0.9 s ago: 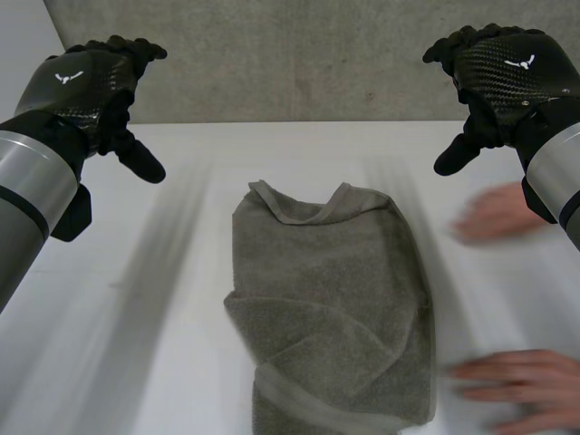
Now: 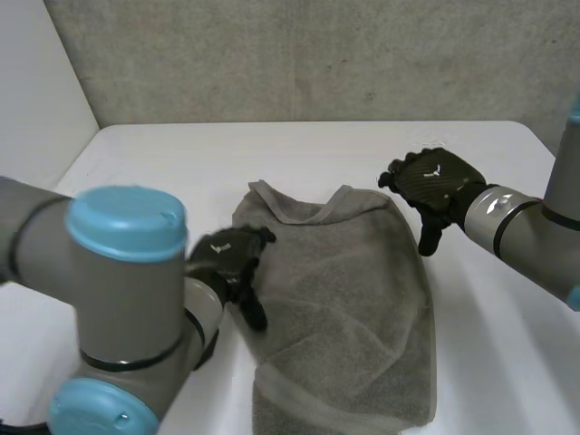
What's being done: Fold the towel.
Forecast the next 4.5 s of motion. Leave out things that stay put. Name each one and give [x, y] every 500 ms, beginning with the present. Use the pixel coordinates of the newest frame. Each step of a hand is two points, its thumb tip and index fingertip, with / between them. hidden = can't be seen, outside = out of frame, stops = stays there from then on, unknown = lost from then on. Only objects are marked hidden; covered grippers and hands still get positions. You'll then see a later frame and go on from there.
gray towel: [332, 310] [276, 282] [221, 254] [221, 254] [221, 254] [244, 238] [267, 222] [290, 207] [313, 189] [331, 175]
left robot hand: [259, 326]/[273, 238] [216, 262]/[234, 203] [172, 198]/[195, 168] [176, 262]/[208, 189] [196, 350]/[209, 268] [179, 304]/[191, 244] [163, 258]/[172, 219] [147, 212]/[154, 195] [146, 139]/[155, 122] [145, 80]/[155, 63]
right robot hand: [425, 252]/[381, 184] [422, 265]/[377, 201] [419, 278]/[372, 218] [366, 256]/[324, 207] [358, 260]/[320, 227] [392, 220]/[361, 191] [426, 179]/[401, 155] [459, 139]/[442, 120] [476, 104]/[461, 83] [489, 77]/[477, 54]

